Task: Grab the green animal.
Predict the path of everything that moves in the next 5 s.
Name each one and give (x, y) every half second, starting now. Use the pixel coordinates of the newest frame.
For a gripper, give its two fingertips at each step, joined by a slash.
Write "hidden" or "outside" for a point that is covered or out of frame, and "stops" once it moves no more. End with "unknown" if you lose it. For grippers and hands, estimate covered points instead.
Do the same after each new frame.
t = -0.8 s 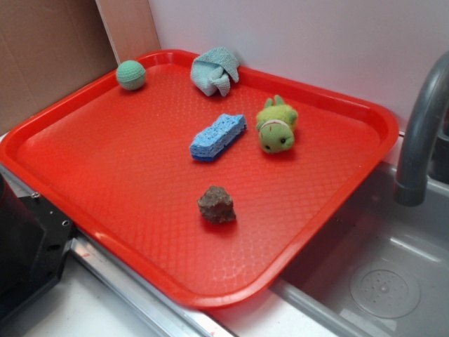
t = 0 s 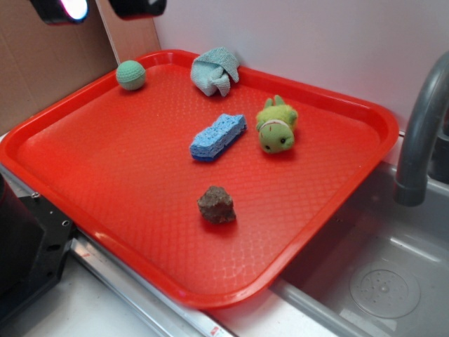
green plush animal: (276, 126) (276, 126) (276, 126) (268, 114) (255, 92) (241, 71) (166, 42) (84, 54) (60, 36) (63, 16) (70, 10)
blue sponge: (218, 138) (218, 138) (218, 138) (207, 136) (189, 134) (170, 132) (157, 135) (153, 136) stops
robot's right gripper: (90, 34)/(146, 29) (97, 38)/(158, 27) (174, 75)/(231, 71) (240, 130)/(292, 135) (290, 136)/(328, 144) (252, 106)/(278, 115) (173, 34)/(202, 43) (90, 78)/(117, 88) (59, 59)/(89, 66) (67, 32)/(97, 36) (84, 24)/(114, 26)

